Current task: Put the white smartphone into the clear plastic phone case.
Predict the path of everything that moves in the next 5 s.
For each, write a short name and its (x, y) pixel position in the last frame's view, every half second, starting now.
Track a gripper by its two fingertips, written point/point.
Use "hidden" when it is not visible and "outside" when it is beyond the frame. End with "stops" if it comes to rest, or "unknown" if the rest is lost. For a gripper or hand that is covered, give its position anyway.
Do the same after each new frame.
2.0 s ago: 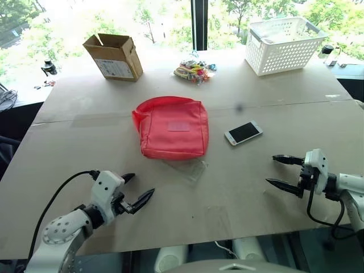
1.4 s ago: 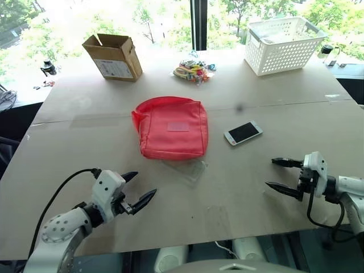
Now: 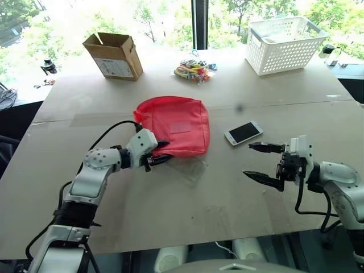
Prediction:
red fabric pouch: (173, 126) (168, 118) (122, 108) (99, 112) (94, 113) (94, 113) (94, 113) (94, 113) (89, 115) stops
clear plastic phone case: (183, 163) (182, 163) (182, 163) (183, 163) (183, 163) (189, 163) (205, 164) (217, 164) stops
left gripper: (169, 142)/(173, 156) (165, 139)/(168, 146) (132, 123)/(136, 126) (120, 105)/(138, 120) (160, 135)/(169, 157) (192, 155)/(194, 177) (210, 161)/(213, 178) (224, 165)/(229, 184) (194, 136)/(204, 159) (187, 133)/(199, 155) (185, 131)/(198, 153)
right gripper: (249, 146)/(242, 171) (247, 135)/(240, 161) (242, 118)/(230, 140) (237, 118)/(226, 141) (241, 140)/(234, 165) (249, 150)/(243, 176) (258, 145)/(250, 170) (268, 133)/(258, 156) (246, 114)/(236, 130) (250, 123)/(246, 142) (251, 126)/(249, 147)

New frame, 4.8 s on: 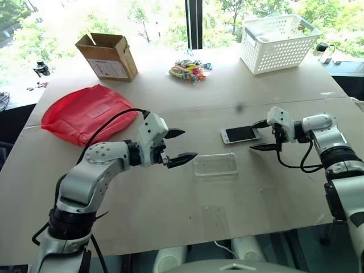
red fabric pouch: (89, 115) (88, 116) (83, 118) (81, 119) (84, 118) (89, 115) stops
white smartphone: (240, 134) (237, 136) (230, 137) (227, 137) (230, 138) (233, 138) (234, 138) (236, 137) stops
left gripper: (185, 131)/(198, 154) (185, 130)/(197, 152) (184, 131)/(196, 153) (183, 132)/(195, 154) (183, 131)/(195, 153) (183, 130)/(196, 152) (187, 132)/(195, 148) (195, 136)/(196, 137) (197, 134)/(198, 136) stops
right gripper: (251, 126)/(249, 147) (250, 126)/(248, 146) (245, 128)/(242, 148) (237, 127)/(235, 147) (235, 127)/(233, 148) (238, 130)/(238, 149) (240, 131)/(240, 147) (243, 130)/(243, 146) (244, 131)/(242, 146) (244, 131)/(241, 147) (244, 128)/(241, 142)

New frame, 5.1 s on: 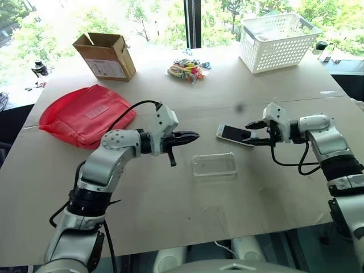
white smartphone: (236, 135) (236, 135) (236, 135) (237, 133) (238, 135) (236, 156) (235, 161) stops
left gripper: (199, 134)/(200, 136) (200, 133)/(201, 135) (200, 133)/(200, 135) (200, 133)/(200, 135) (203, 136)/(204, 138) (218, 154)/(219, 156) (219, 163)/(219, 165) (219, 164)/(220, 166) (220, 164)/(220, 166) (218, 161)/(219, 162) (210, 160)/(211, 162)
right gripper: (245, 126)/(242, 141) (243, 129)/(238, 148) (245, 128)/(239, 144) (246, 125)/(242, 143) (245, 126)/(245, 147) (240, 144)/(245, 166) (239, 149)/(244, 170) (237, 147)/(243, 172) (254, 155)/(256, 165) (259, 159)/(260, 161) (257, 157)/(258, 159)

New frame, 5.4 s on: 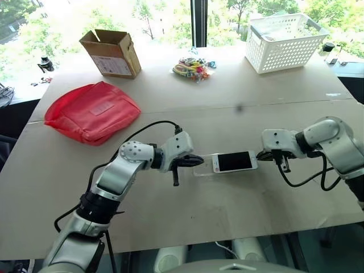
red fabric pouch: (93, 113) (93, 113) (94, 113) (99, 111) (101, 111) (99, 111) (96, 112) (94, 113) stops
white smartphone: (235, 162) (235, 162) (236, 162) (236, 160) (234, 157) (232, 155) (231, 155) (230, 155) (228, 153) (226, 153) (225, 151)
clear plastic phone case: (216, 164) (216, 164) (216, 164) (226, 161) (231, 157) (230, 155) (229, 155) (228, 155) (227, 154) (226, 154) (225, 152)
left gripper: (204, 159)/(204, 162) (201, 163)/(202, 165) (193, 164)/(193, 166) (201, 164)/(202, 166) (211, 164)/(212, 166) (210, 162)/(211, 164) (208, 159)/(209, 160) (206, 156)/(207, 158) (206, 156)/(206, 158) (205, 156)/(206, 158) (202, 149)/(202, 151)
right gripper: (256, 156)/(257, 158) (257, 157)/(257, 159) (257, 158)/(257, 160) (257, 158)/(258, 160) (255, 155)/(255, 157) (254, 152)/(254, 154) (255, 150)/(255, 152) (253, 149)/(254, 151) (247, 148)/(248, 150) (245, 148)/(245, 150) (250, 144)/(250, 146)

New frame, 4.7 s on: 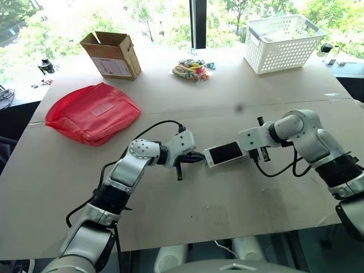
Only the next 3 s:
red fabric pouch: (93, 114) (93, 114) (92, 114) (90, 115) (89, 119) stops
white smartphone: (226, 153) (225, 150) (224, 150) (222, 150) (218, 150) (217, 153) (221, 152)
clear plastic phone case: (225, 154) (224, 151) (223, 151) (221, 151) (218, 151) (216, 154) (220, 154)
left gripper: (205, 156)/(205, 158) (200, 144)/(200, 146) (205, 138)/(206, 139) (219, 150)/(220, 152) (212, 150)/(212, 152) (210, 154)/(210, 156) (205, 142)/(205, 144)
right gripper: (245, 149)/(245, 151) (253, 140)/(254, 142) (234, 141)/(234, 143) (241, 143)/(241, 144) (235, 145)/(235, 147) (233, 151)/(233, 153) (235, 142)/(233, 154)

